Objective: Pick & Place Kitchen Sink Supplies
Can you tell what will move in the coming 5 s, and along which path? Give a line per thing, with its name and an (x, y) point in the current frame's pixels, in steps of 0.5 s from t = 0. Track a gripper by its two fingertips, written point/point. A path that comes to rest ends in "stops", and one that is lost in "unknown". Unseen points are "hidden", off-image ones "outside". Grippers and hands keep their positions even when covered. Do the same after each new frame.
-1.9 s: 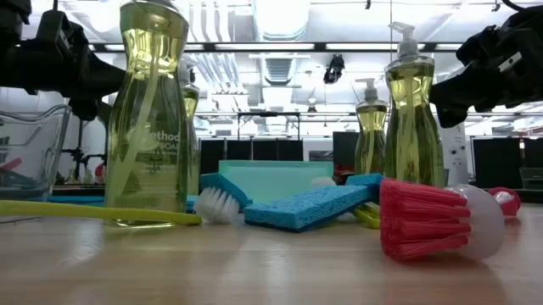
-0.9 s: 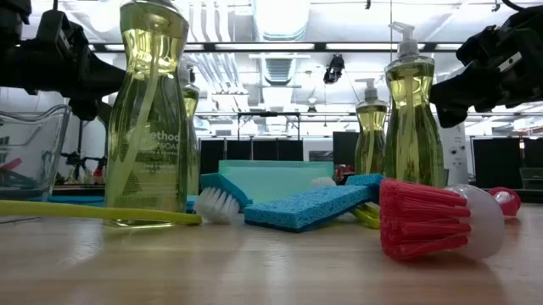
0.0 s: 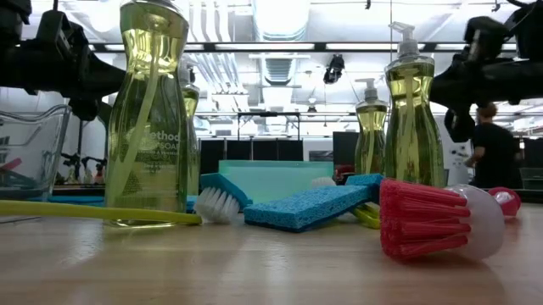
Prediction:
yellow dish soap pump bottle: (371, 144) (371, 144) (371, 144) (371, 144) (371, 144) (373, 141) (356, 112) (318, 112) (275, 122) (245, 132) (238, 143)
robot's right gripper: (407, 93)/(407, 93) (397, 66)/(401, 80) (382, 88)/(392, 100) (378, 121)/(394, 128) (357, 130)/(376, 134) (359, 121)/(373, 125) (345, 90)/(357, 95) (304, 68)/(315, 74) (255, 74)/(267, 80) (235, 99)/(247, 104) (228, 116)/(239, 118)

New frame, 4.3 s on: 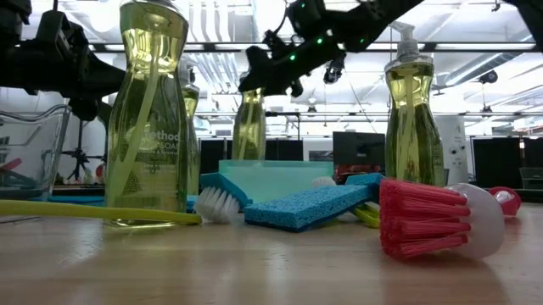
yellow dish soap pump bottle: (249, 127) (240, 140) (240, 144) stops
robot's right gripper: (240, 90)/(252, 95) (228, 116)/(240, 119) (228, 117)/(241, 120) (228, 114)/(244, 118) (240, 74)/(256, 81) (282, 20)/(291, 38) outside outside/(457, 11) (481, 56)/(459, 88) (440, 76)/(428, 102) (418, 80)/(406, 104)

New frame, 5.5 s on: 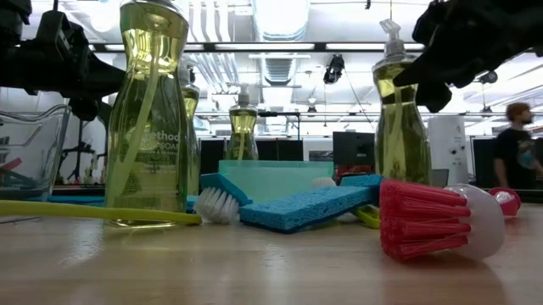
yellow dish soap pump bottle: (400, 124) (362, 105) (323, 87) (295, 87) (285, 116) (277, 139) (278, 144) stops
robot's right gripper: (391, 84)/(385, 102) (371, 57)/(370, 75) (325, 24)/(330, 37) (275, 65)/(283, 73) (269, 93)/(278, 100) (267, 119)/(277, 124) (268, 123)/(280, 129) (276, 95)/(288, 104) (293, 48)/(302, 65) (309, 1)/(311, 19) (309, 14)/(309, 14)

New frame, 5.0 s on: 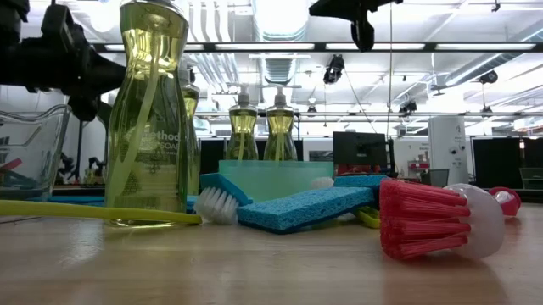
yellow dish soap pump bottle: (181, 138) (181, 138) (181, 138) (181, 138) (181, 138) (181, 138) (183, 138) (185, 138) (186, 138) (188, 128) (198, 98)
robot's left gripper: (139, 68)/(139, 68) (140, 63)/(140, 60) (137, 92)/(140, 64) (139, 89)/(139, 71) (142, 107)/(145, 92) (153, 102)/(159, 88) (163, 110)/(170, 98) (182, 108)/(191, 96) (196, 99)/(207, 85) (196, 93)/(205, 81) (201, 52)/(209, 37)
robot's right gripper: (309, 14)/(309, 14) (309, 18)/(309, 18) (310, 20)/(310, 20) (310, 20)/(310, 20) (310, 21)/(310, 22) stops

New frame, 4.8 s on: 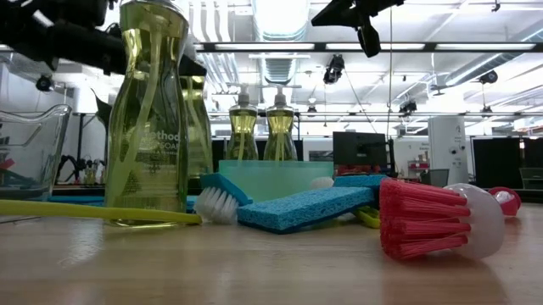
yellow dish soap pump bottle: (191, 112) (208, 77) (252, 97) (281, 123) (292, 134) (295, 138) stops
robot's left gripper: (198, 69)/(206, 56) (218, 39)/(226, 23) (266, 62)/(277, 50) (294, 85)/(309, 75) (299, 98)/(315, 88) (298, 102)/(316, 90) (295, 88)/(314, 72) (281, 46)/(293, 20) (210, 12)/outside (125, 10)/outside (133, 42)/outside
robot's right gripper: (311, 25)/(311, 25) (311, 24)/(311, 24) (311, 24)/(311, 24) outside outside stops

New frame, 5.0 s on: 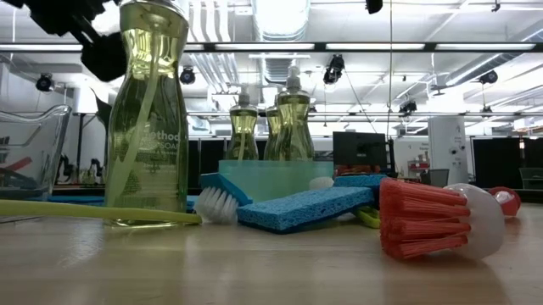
yellow dish soap pump bottle: (149, 110) (149, 110) (160, 108) (170, 103) (189, 86) (211, 84) (230, 98) (249, 112) (250, 126) (251, 137) (251, 137)
blue sponge: (304, 209) (304, 209) (304, 209) (308, 209) (321, 209) (328, 209) stops
blue sponge: (363, 188) (363, 188) (363, 188) (366, 187) (375, 187) (380, 187) stops
blue brush with white bristles: (224, 198) (224, 198) (224, 198) (229, 198) (240, 199) (247, 199) stops
brush with lime green handle: (89, 212) (89, 212) (98, 213) stops
robot's left gripper: (133, 42)/outside (155, 43)/outside (184, 37)/outside (204, 38)/outside (218, 11)/outside (229, 1)/outside (229, 42)/(242, 23) (255, 72)/(269, 57) (258, 93)/(274, 81) (255, 98)/(273, 84) (247, 73)/(267, 55)

